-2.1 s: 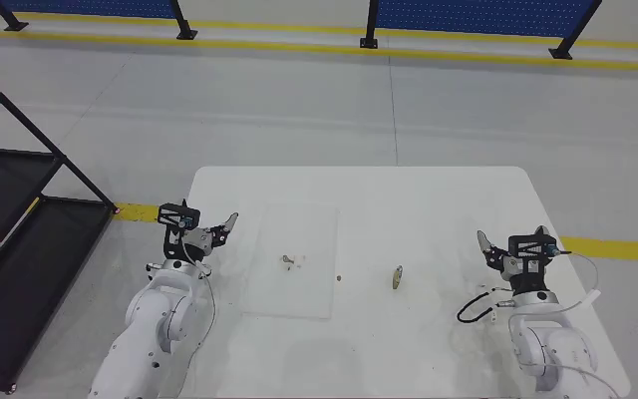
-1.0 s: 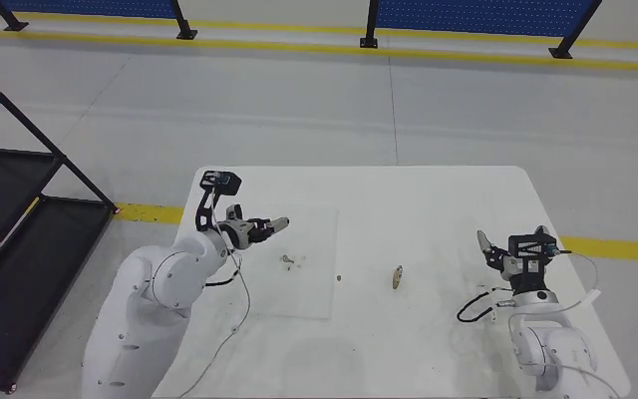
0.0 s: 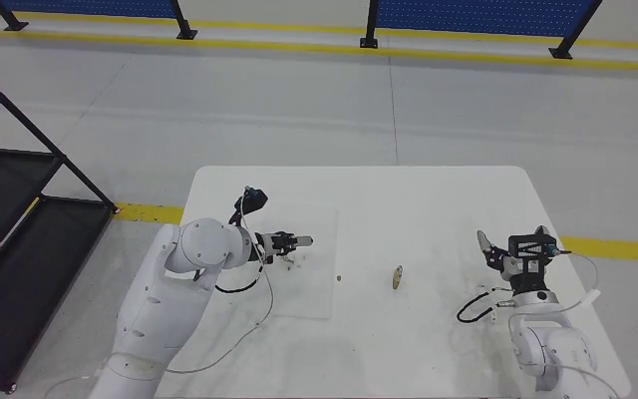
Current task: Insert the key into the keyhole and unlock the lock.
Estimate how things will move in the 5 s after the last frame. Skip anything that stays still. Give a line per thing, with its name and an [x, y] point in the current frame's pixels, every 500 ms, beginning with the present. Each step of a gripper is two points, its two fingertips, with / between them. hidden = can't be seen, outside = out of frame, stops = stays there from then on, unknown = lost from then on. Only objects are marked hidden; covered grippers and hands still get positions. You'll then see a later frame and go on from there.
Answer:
small silver key: [288, 259] [288, 259] [288, 259] [288, 259] [288, 259] [286, 257] [280, 240] [270, 229] [250, 240] [242, 241] [242, 241]
left gripper: [287, 234]/[312, 241] [287, 241]/[305, 248] [287, 249]/[297, 255] [286, 253]/[292, 258] [285, 257]/[289, 260] [283, 255]/[286, 257] [278, 239]/[280, 240] [266, 229]/[269, 228] [244, 240]/[246, 238] [237, 241]/[239, 239] [237, 241]/[239, 239]
right gripper: [478, 231]/[543, 226] [478, 231]/[543, 226] [478, 231]/[543, 226] [478, 231]/[543, 226] [478, 231]/[543, 226] [478, 231]/[543, 226] [478, 231]/[543, 226] [478, 231]/[543, 226] [478, 231]/[543, 226] [467, 228]/[531, 217] [440, 227]/[499, 200]

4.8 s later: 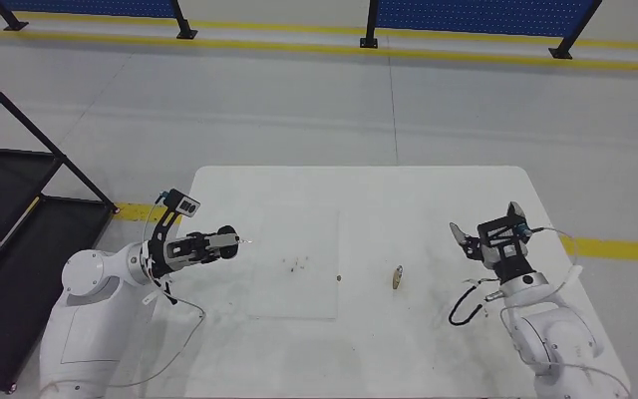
right gripper: [451, 223]/[512, 202] [425, 233]/[478, 196] [402, 246]/[449, 204] [394, 252]/[439, 211] [369, 268]/[406, 241] [384, 273]/[413, 253] [381, 275]/[414, 258] [379, 276]/[415, 263] [376, 282]/[413, 273] [379, 284]/[409, 280] [385, 283]/[404, 282]

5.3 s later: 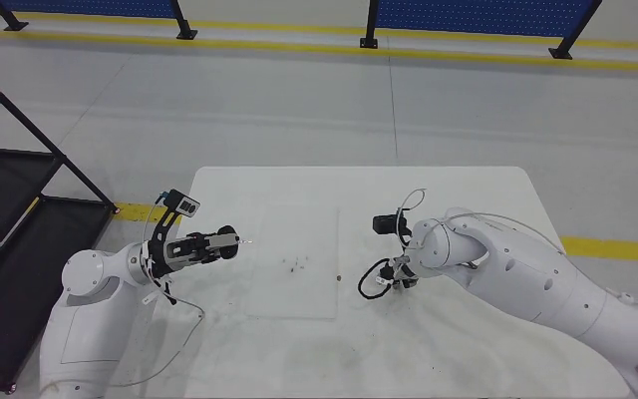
small silver key: [242, 241] [242, 241] [242, 241] [242, 241] [264, 241] [287, 240] [306, 237] [324, 235] [325, 235] stops
brass padlock: [398, 277] [394, 274] [392, 253] [400, 242] [390, 236] [378, 230] [366, 231] [358, 233] stops
left gripper: [237, 241]/[239, 239] [237, 241]/[239, 239] [237, 241]/[239, 239] [237, 241]/[239, 239] [260, 241]/[261, 239] [284, 241]/[285, 238] [302, 238]/[303, 236] [320, 236]/[321, 234] [321, 236]/[322, 234] stops
right gripper: [391, 281]/[401, 281] [390, 278]/[395, 278] [385, 253]/[391, 257] [394, 240]/[396, 244] [383, 234]/[385, 239] [371, 228]/[373, 233] [359, 229]/[361, 234] [350, 231]/[352, 236] stops

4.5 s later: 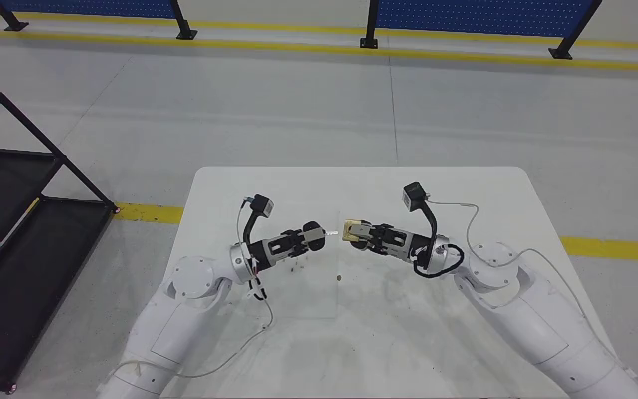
small silver key: [328, 233] [330, 233] [332, 233] [325, 232] [315, 230] [309, 228] [308, 226] stops
left gripper: [324, 234]/[325, 232] [326, 234]/[327, 232] [328, 234]/[329, 232] [321, 233]/[322, 231] [312, 231]/[313, 229] [306, 228]/[307, 227] [305, 225]/[306, 226] [306, 225]/[306, 227] [304, 226]/[304, 228] stops

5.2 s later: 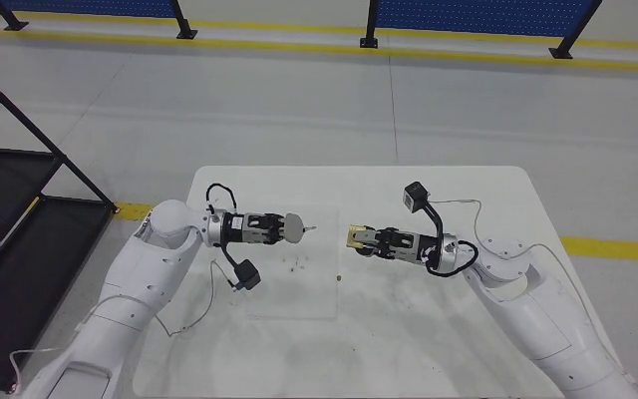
small silver key: [306, 228] [314, 239] [316, 242] [319, 250] [323, 262] [325, 265] [327, 266] [328, 265] stops
brass padlock: [361, 237] [361, 237] [360, 240] [359, 246] [358, 254] [355, 259] [353, 263] [352, 264] stops
left gripper: [303, 228]/[304, 229] [310, 239]/[312, 240] [313, 242]/[315, 243] [316, 250]/[317, 252] [318, 262]/[320, 264] [321, 265]/[322, 266] [322, 265]/[323, 267] [323, 265]/[323, 266] [323, 264]/[324, 265] stops
right gripper: [353, 235]/[355, 240] [353, 235]/[355, 240] [352, 238]/[354, 243] [351, 244]/[353, 248] [350, 252]/[352, 256] [347, 258]/[349, 261] [345, 262]/[348, 265] [344, 263]/[347, 266] stops

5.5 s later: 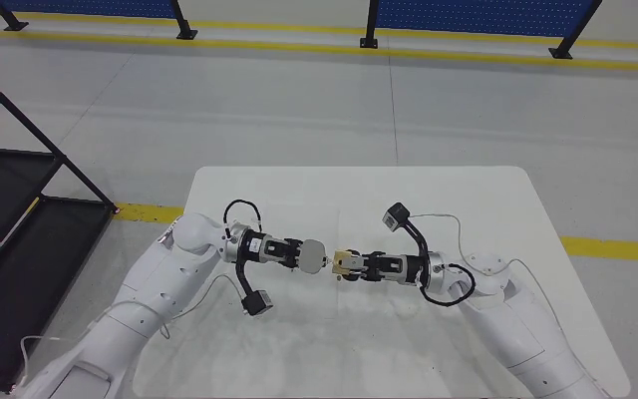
small silver key: [331, 261] [338, 248] stops
brass padlock: [347, 263] [354, 251] stops
left gripper: [325, 257]/[325, 263] [303, 223]/[310, 265] [306, 209]/[310, 268] [312, 204]/[310, 269] [309, 209]/[309, 257] [305, 214]/[308, 244] [300, 232]/[299, 244] [305, 248]/[302, 255] [316, 251]/[315, 256] [325, 248]/[326, 251] [332, 245]/[335, 246]
right gripper: [339, 262]/[342, 264] [346, 250]/[349, 253] stops

